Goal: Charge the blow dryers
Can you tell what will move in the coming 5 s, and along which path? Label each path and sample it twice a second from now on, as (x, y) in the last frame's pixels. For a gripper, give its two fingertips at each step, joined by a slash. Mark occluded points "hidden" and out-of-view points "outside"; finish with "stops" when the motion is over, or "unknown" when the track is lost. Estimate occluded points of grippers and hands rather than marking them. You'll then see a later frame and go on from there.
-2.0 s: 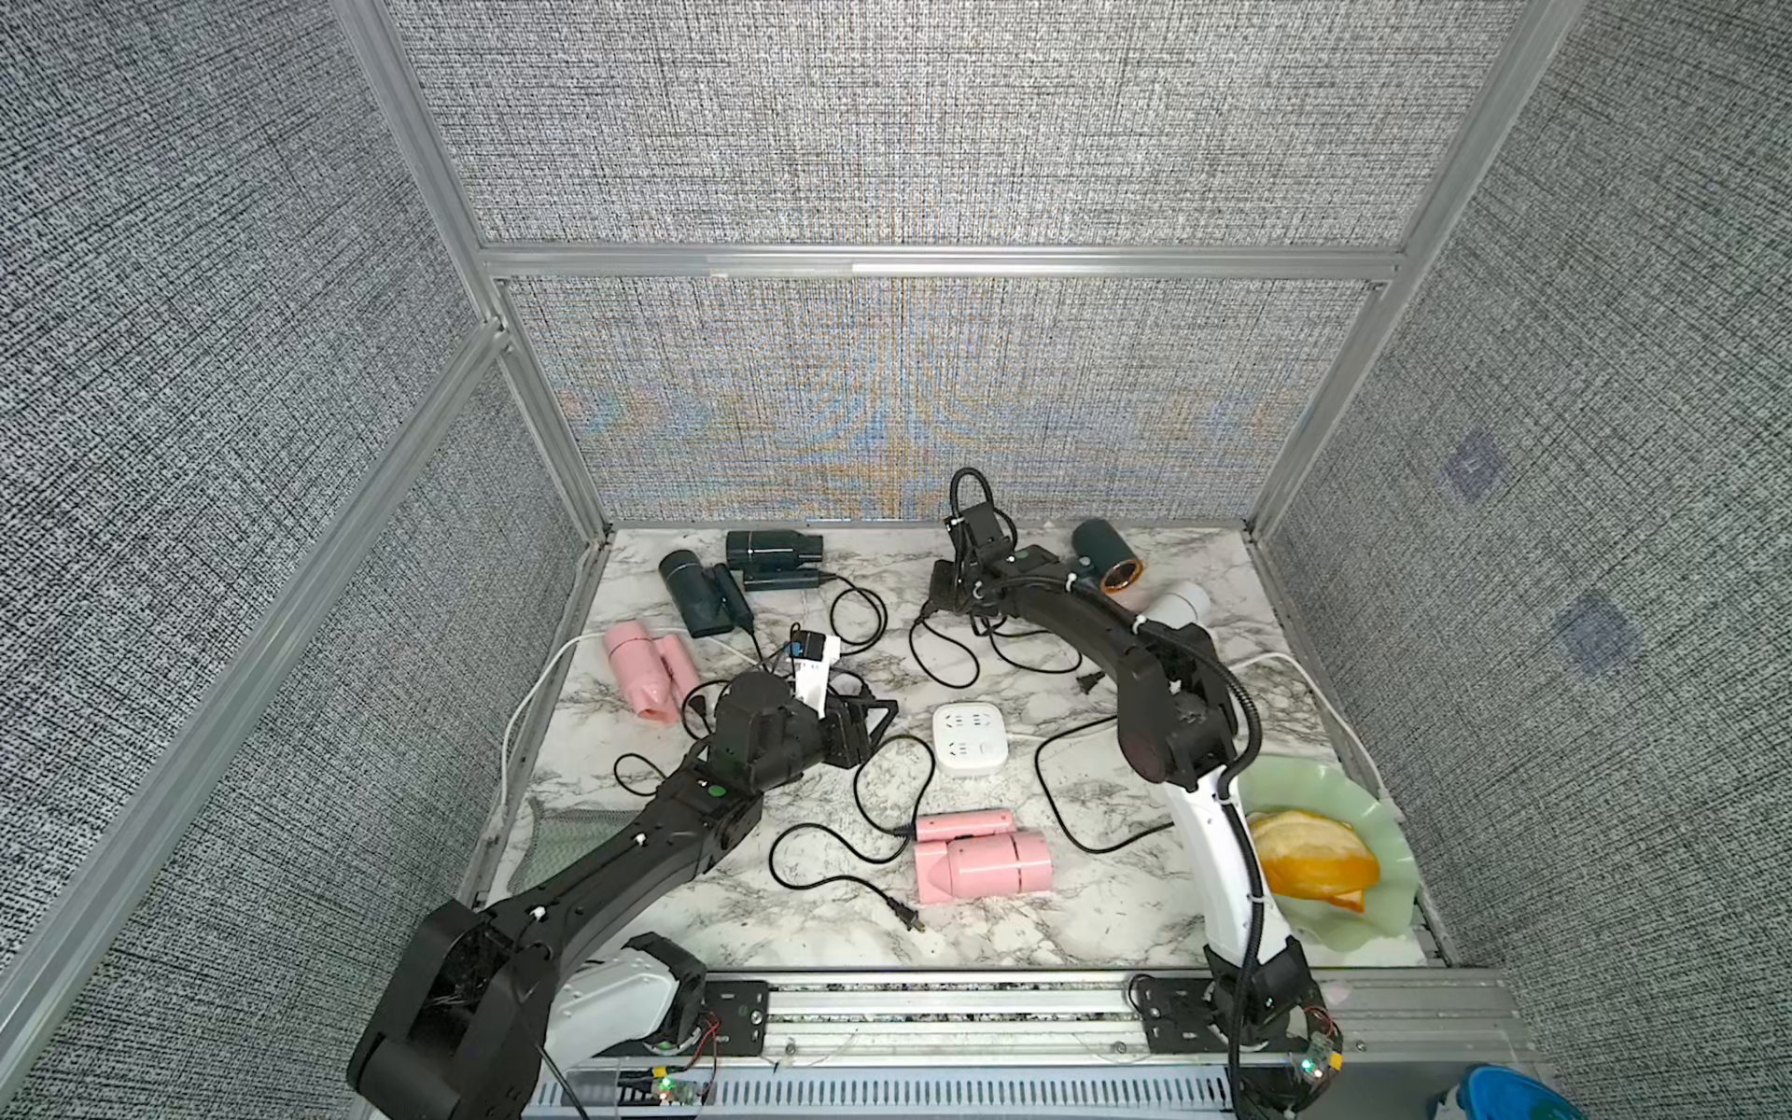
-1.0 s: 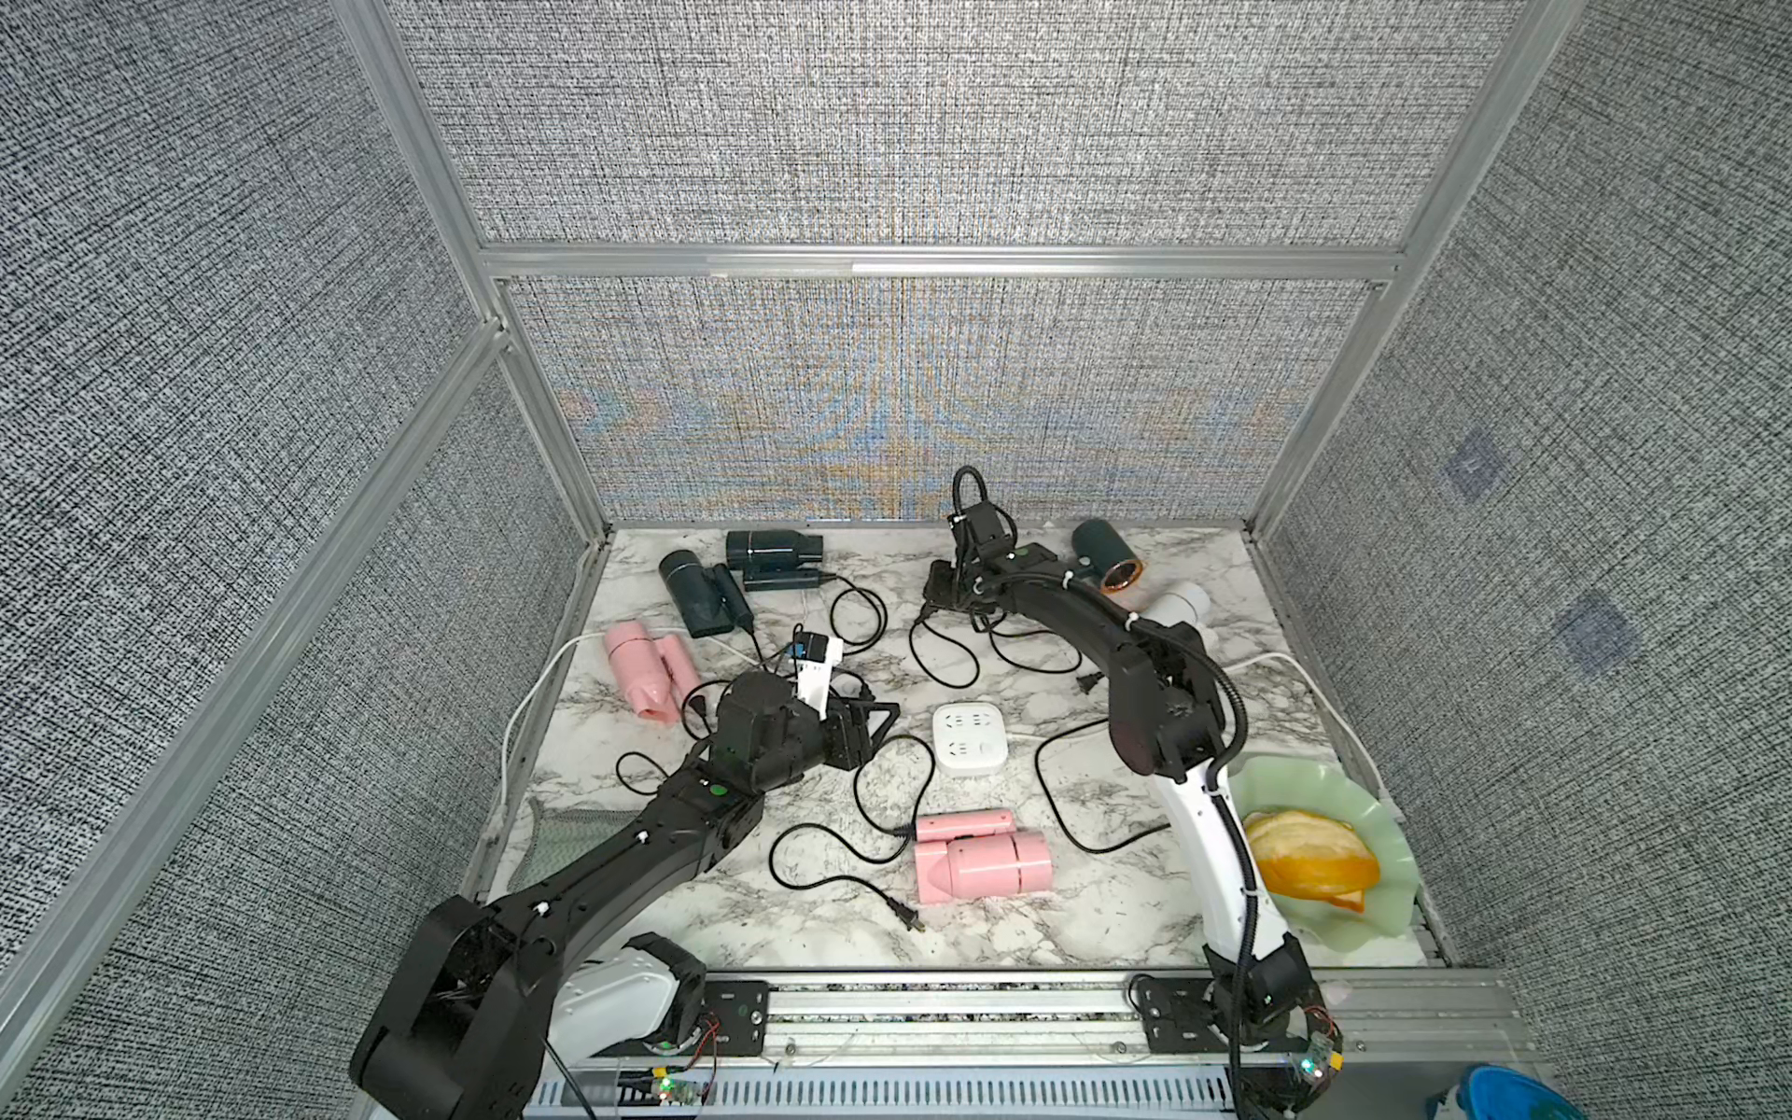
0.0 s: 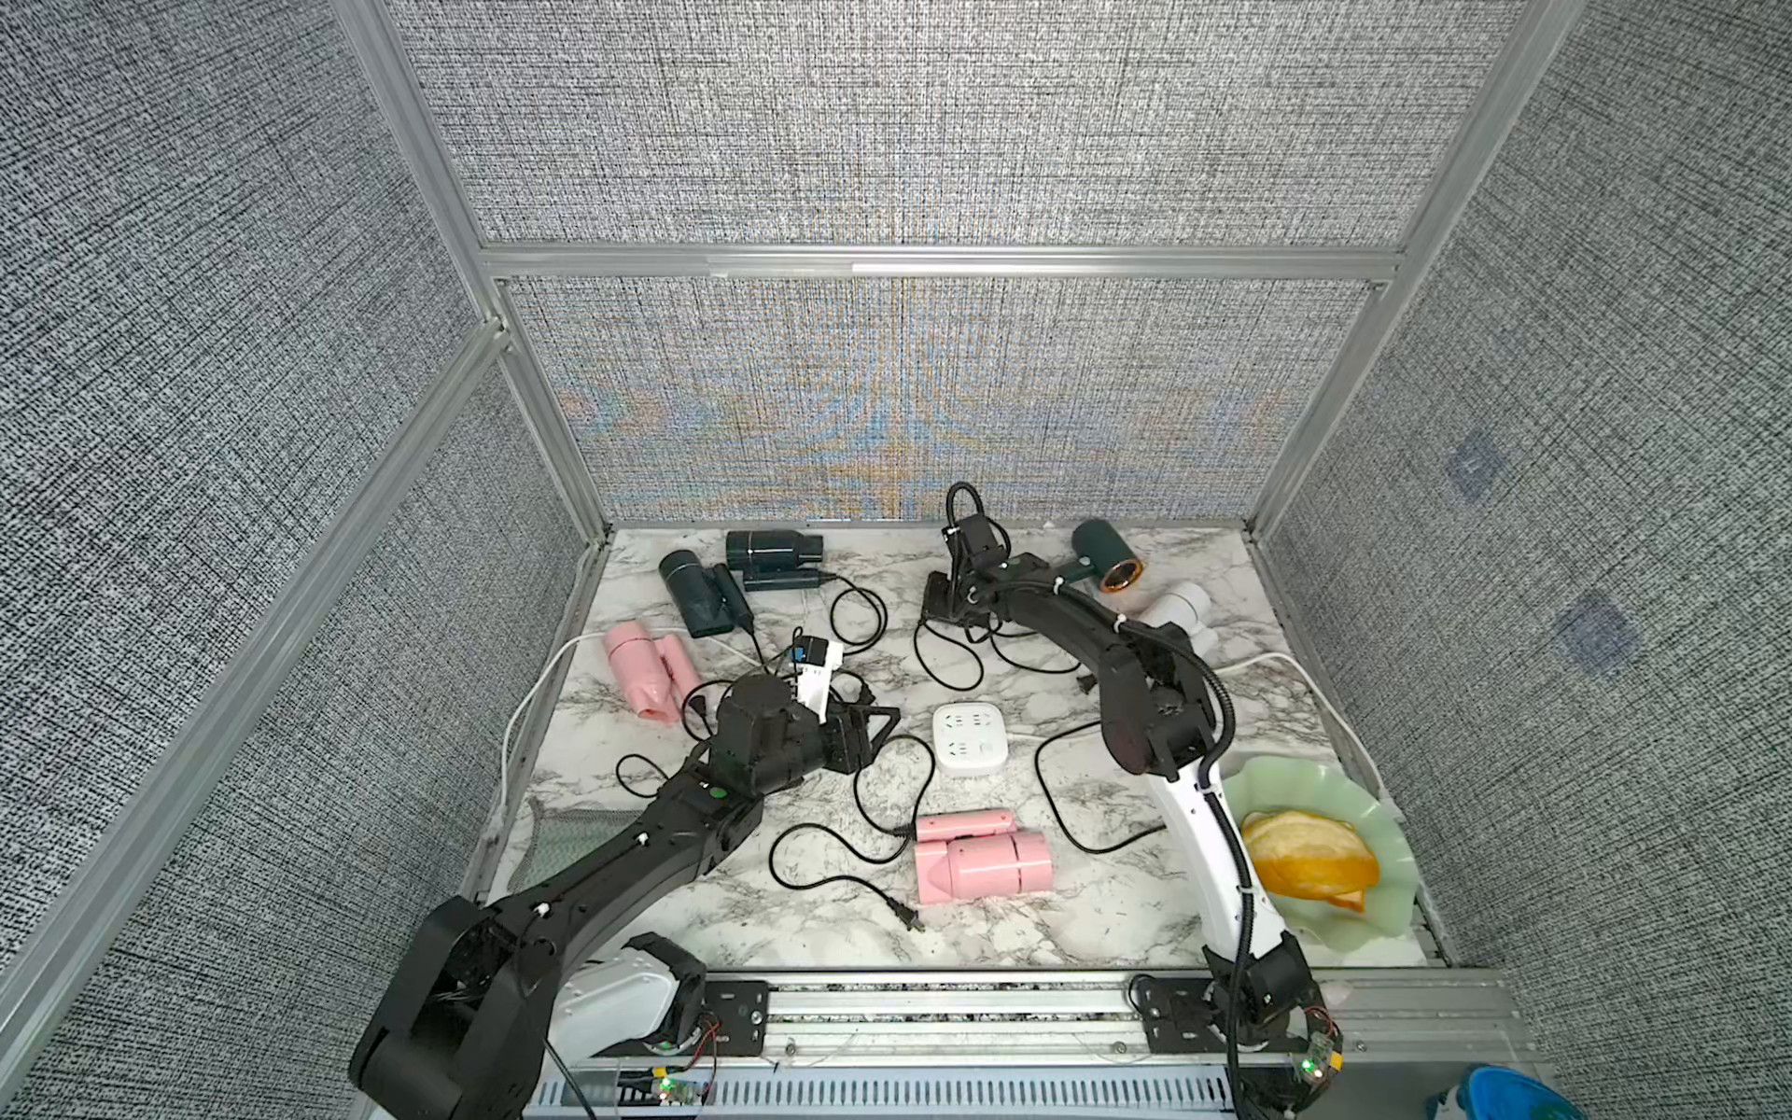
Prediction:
black power plug: (935, 602) (944, 596) (980, 613) (986, 633) (978, 637) (968, 642) (963, 644) (961, 644) (955, 653) (948, 664) (941, 675)
robot's left gripper: (869, 709)/(898, 714) (871, 713)/(900, 719) (893, 701)/(919, 706) (930, 673)/(953, 680) (952, 672)/(973, 677) (959, 673)/(971, 676) (963, 673)/(967, 674) (959, 673)/(963, 674) (943, 658)/(948, 659) (934, 666)/(938, 668) (924, 678)/(931, 682)
robot's right gripper: (928, 605)/(941, 608) (942, 587)/(954, 590) (981, 604)/(992, 606) (986, 623)/(996, 624) (974, 629)/(982, 632) (963, 635)/(970, 637) (958, 635)/(971, 638) (980, 638)/(998, 640) (1001, 698)/(1023, 691) (1000, 704)/(1022, 692) (1012, 679)/(1032, 679)

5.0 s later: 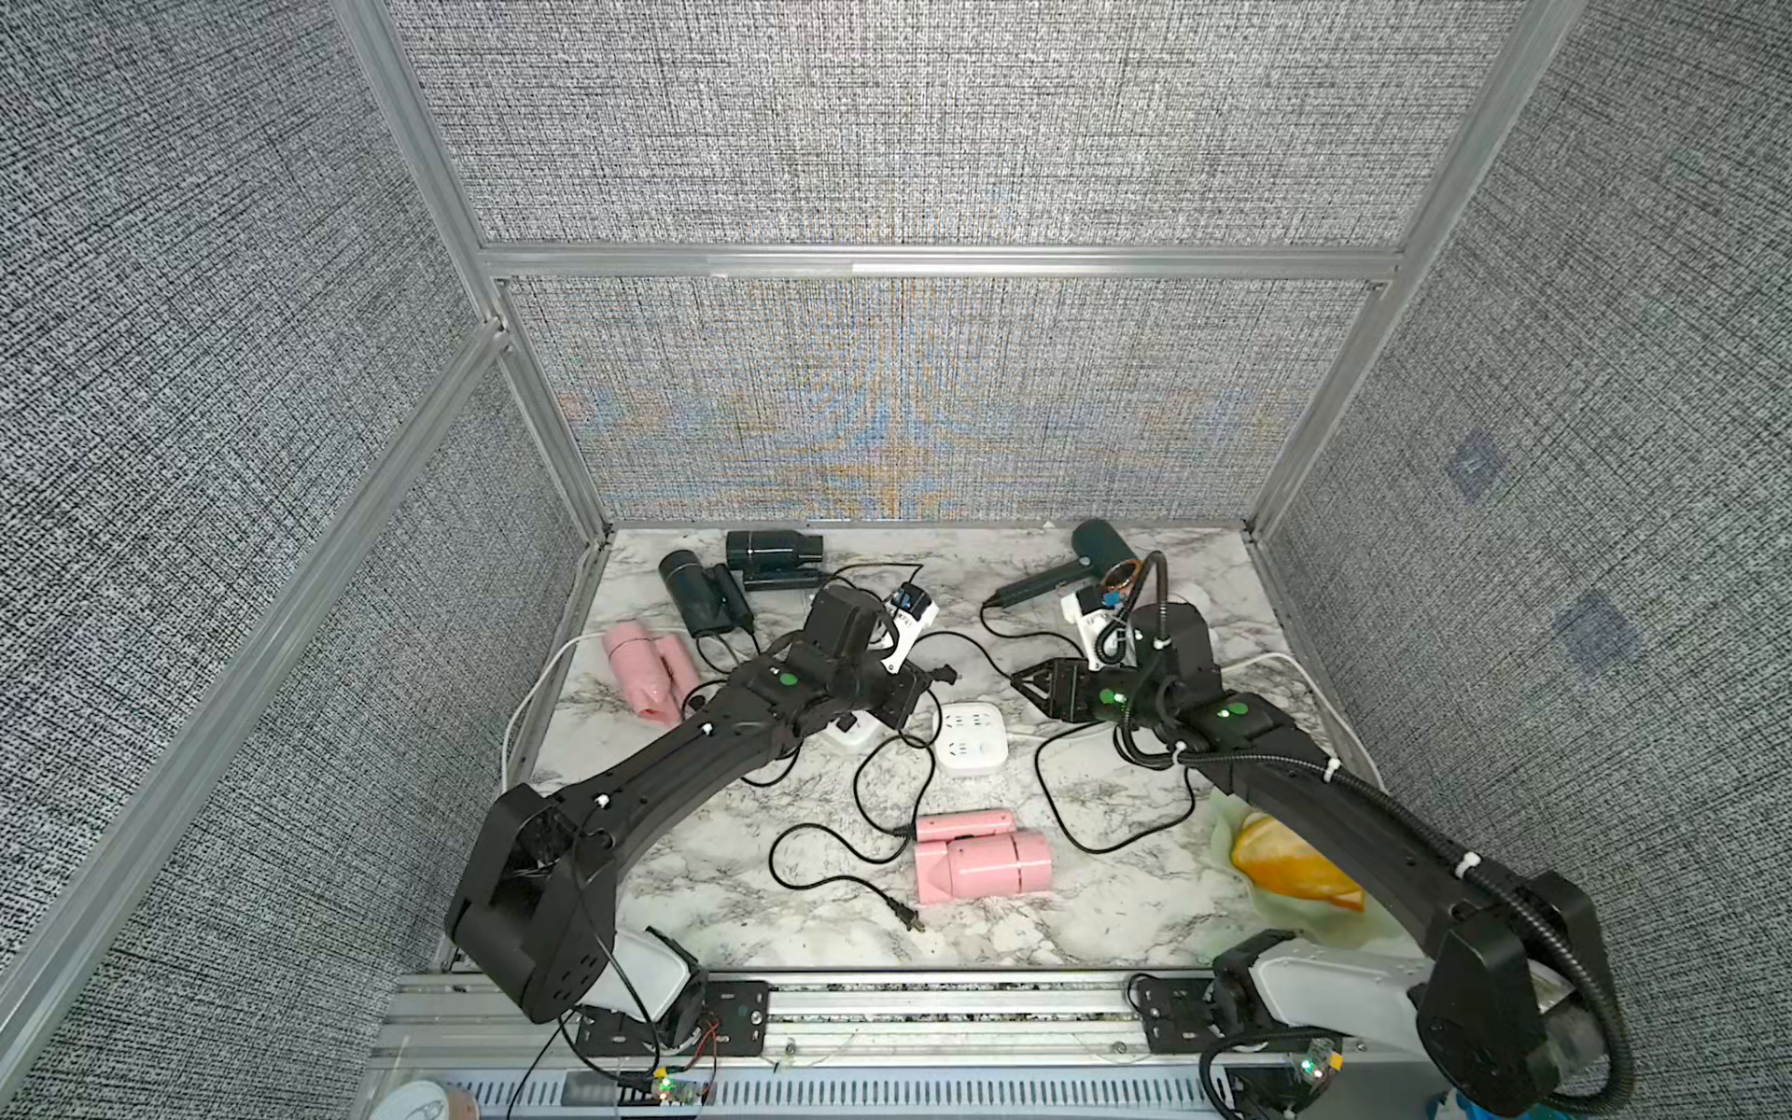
black power plug: (941, 675) (927, 689) (906, 662) stops
robot's left gripper: (924, 678)/(931, 682) (933, 685)/(940, 691) (900, 676)/(912, 680) (870, 694)/(885, 696) (875, 701)/(890, 703) stops
robot's right gripper: (1012, 679)/(1032, 679) (1019, 672)/(1030, 682) (987, 683)/(1005, 688) (936, 655)/(956, 656) (918, 630)/(938, 626) (905, 617)/(924, 614) (901, 621)/(919, 620) (912, 630)/(921, 630) (915, 625)/(924, 625) (909, 624)/(920, 624) (912, 639)/(923, 638)

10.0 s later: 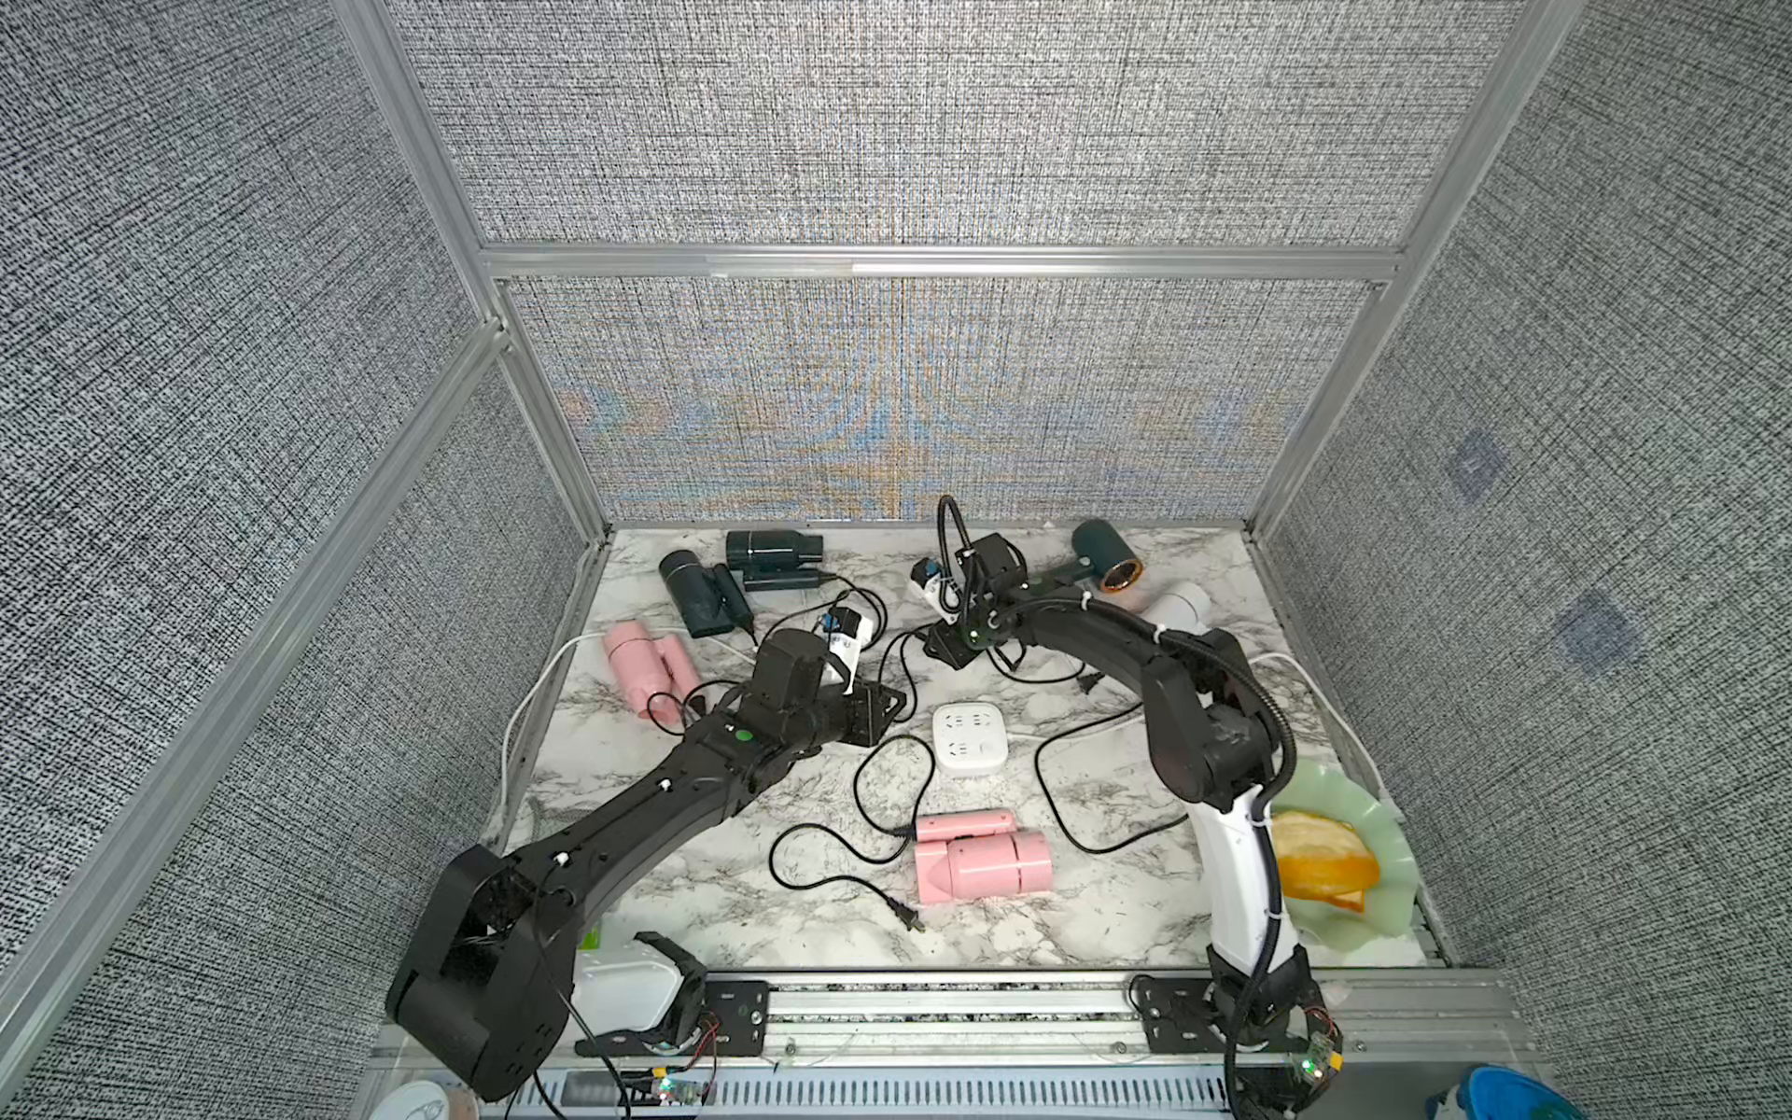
black power plug: (927, 636) (966, 650) (997, 672) (1005, 675) (1001, 675) (993, 676) (979, 683) (972, 687) (965, 692) (958, 703) (951, 718)
robot's left gripper: (891, 697)/(905, 699) (920, 703)/(935, 704) (933, 713)/(956, 713) (948, 711)/(969, 711) (965, 705)/(984, 705) (968, 694)/(986, 693) (960, 675)/(980, 670) (955, 669)/(972, 664) (964, 665)/(967, 664) (962, 667)/(965, 667) (948, 687)/(951, 687)
robot's right gripper: (927, 650)/(938, 642) (963, 662)/(975, 656) (993, 680)/(1007, 677) (999, 684)/(1013, 682) (997, 686)/(1010, 684) (984, 688)/(995, 685) (970, 700)/(978, 697) (968, 703)/(976, 701) (965, 705)/(973, 703) (953, 712)/(984, 698) (984, 718)/(1005, 708)

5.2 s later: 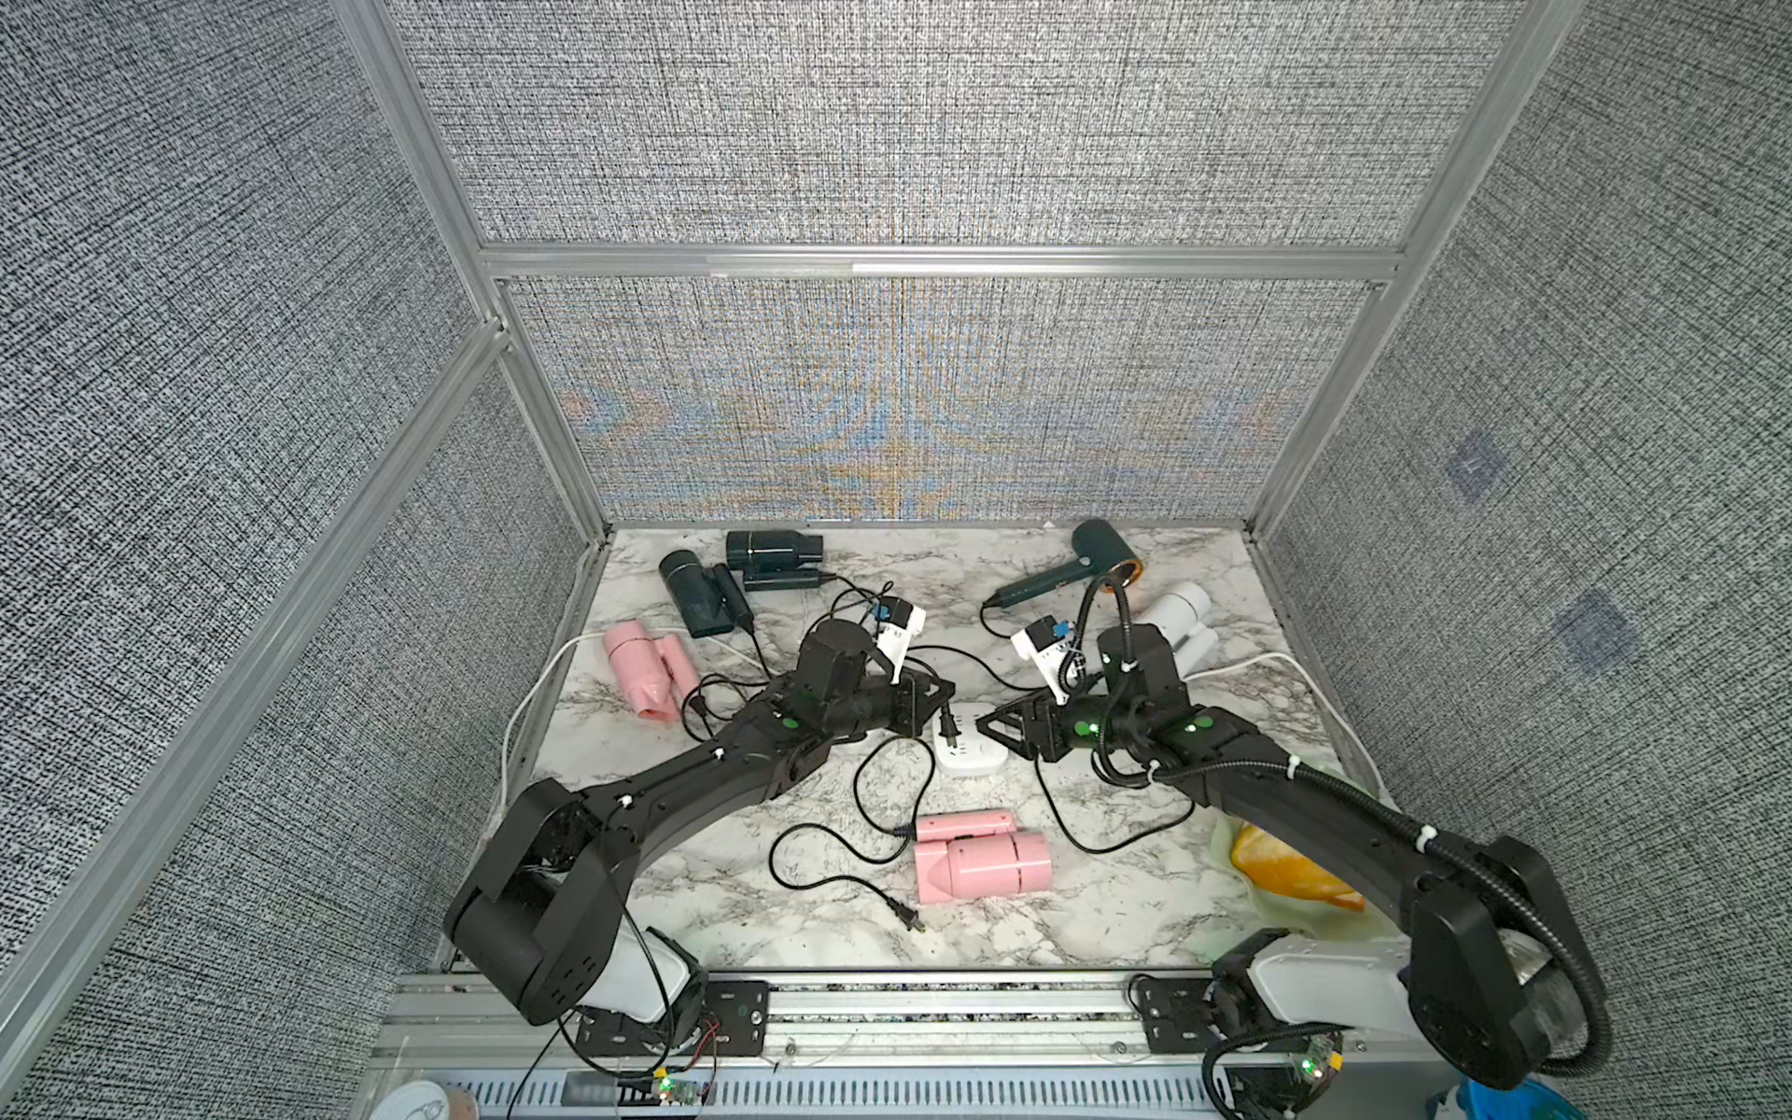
robot's right gripper: (978, 724)/(995, 715) (974, 713)/(991, 705) (948, 709)/(968, 703) (940, 715)/(955, 711) (947, 718)/(953, 716) stops

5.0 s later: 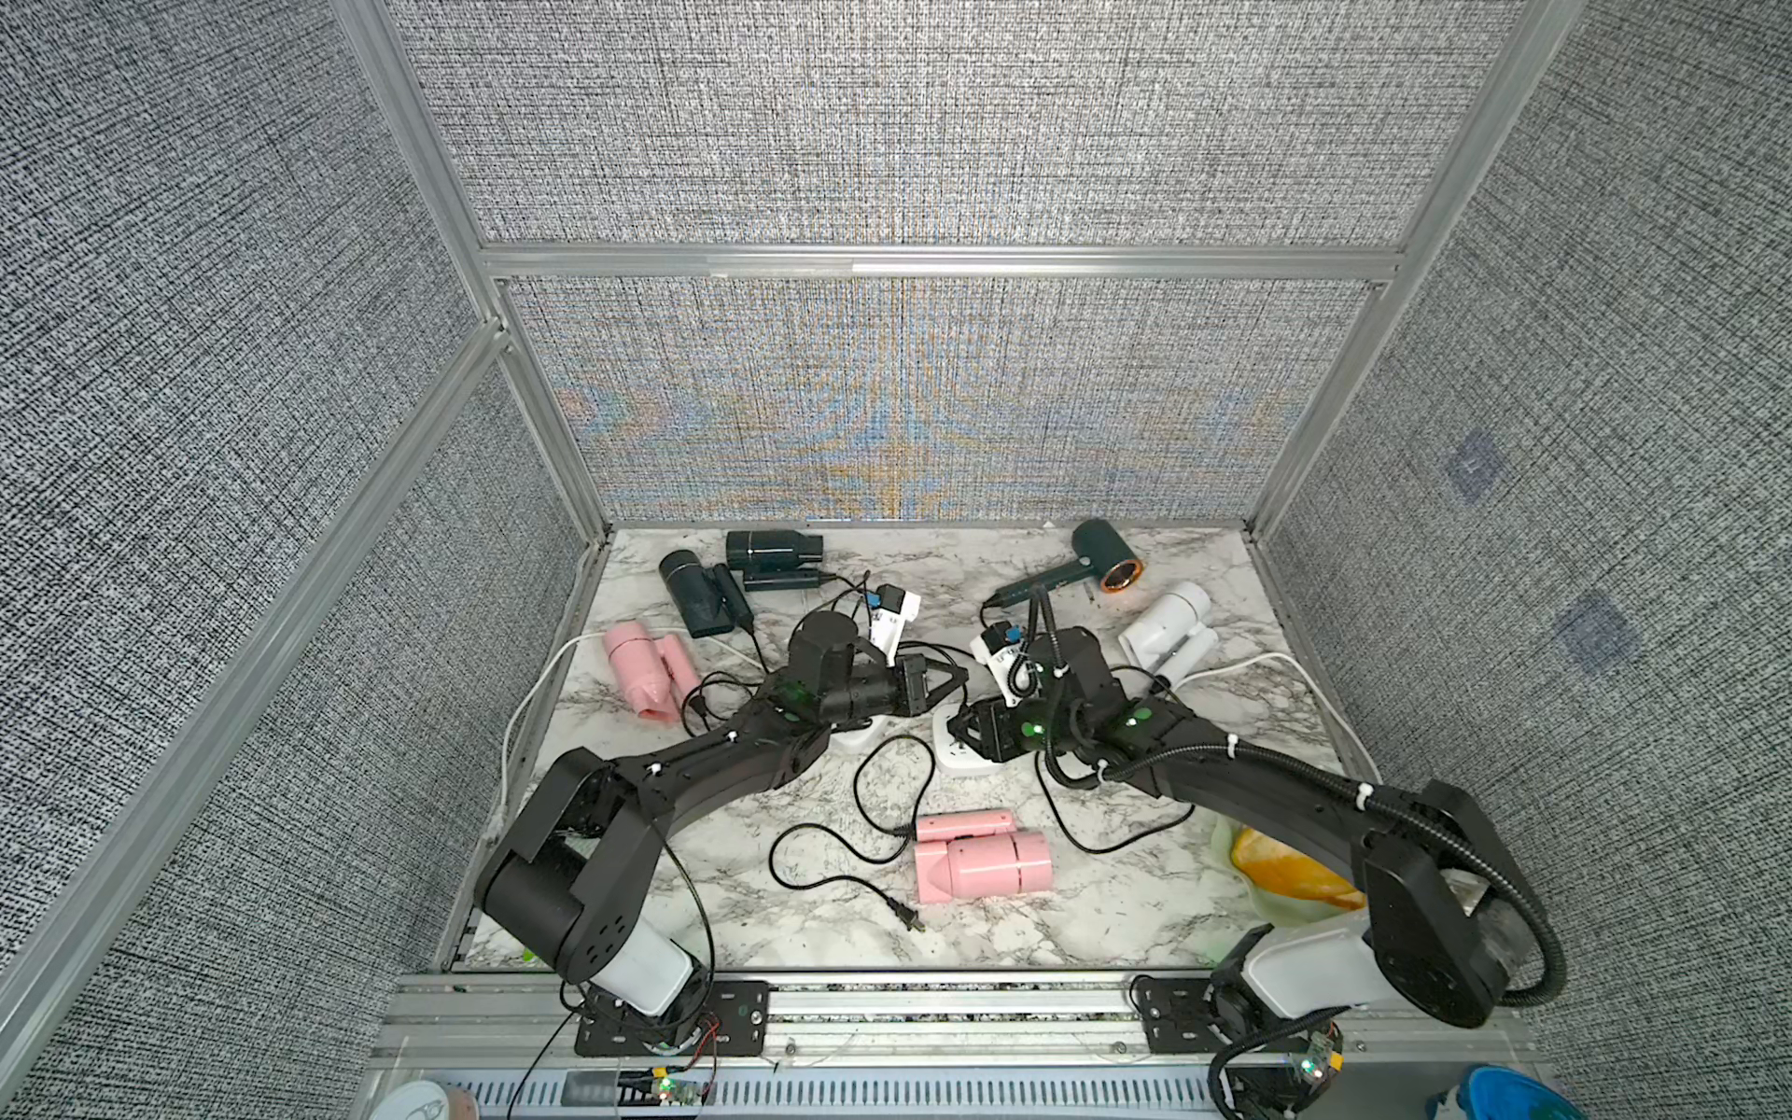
robot's left gripper: (964, 675)/(966, 675) (966, 685)/(968, 685) (967, 685)/(969, 685) (961, 678)/(972, 679) (917, 680)/(960, 684) (894, 691)/(941, 699) (882, 705)/(927, 707) stops
robot's right gripper: (949, 725)/(965, 720) (951, 712)/(969, 708) (950, 720)/(961, 719) (958, 718)/(963, 717) (966, 694)/(971, 693) (964, 674)/(969, 674) (966, 695)/(972, 695) stops

